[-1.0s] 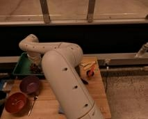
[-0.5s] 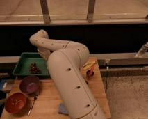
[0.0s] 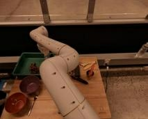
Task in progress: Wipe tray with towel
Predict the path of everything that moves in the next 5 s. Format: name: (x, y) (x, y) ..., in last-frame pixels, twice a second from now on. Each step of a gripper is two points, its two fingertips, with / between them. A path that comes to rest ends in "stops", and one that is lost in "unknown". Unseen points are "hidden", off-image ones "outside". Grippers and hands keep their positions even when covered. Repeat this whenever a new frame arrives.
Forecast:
small blue-grey towel: (48, 57) (46, 62) (44, 66) (46, 68) (49, 66) hidden hidden (47, 67) (50, 64) (47, 56) (45, 61)
robot's right gripper: (46, 55)/(46, 55) (38, 57)/(39, 56) (38, 62)/(38, 61) (46, 63)/(46, 62) (48, 59)/(49, 59) (42, 57)/(43, 57) (35, 62)/(35, 61) (40, 64)/(41, 63) (48, 58)/(49, 57) (45, 54)/(46, 53) (37, 56)/(38, 55)

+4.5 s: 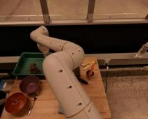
small blue-grey towel: (47, 56) (45, 61) (43, 65) (49, 64) (48, 61) (43, 58) (38, 60) (39, 61) (46, 63) (49, 60) (48, 60)
robot's right gripper: (45, 54)/(46, 53) (37, 56)/(38, 55) (39, 61)/(39, 60) (48, 59)/(49, 58) (50, 57)/(50, 56) (42, 55)/(42, 54) (34, 55)/(35, 55) (37, 60)/(37, 59) (46, 59)/(47, 58) (48, 56)/(48, 56) (48, 56)/(48, 55)

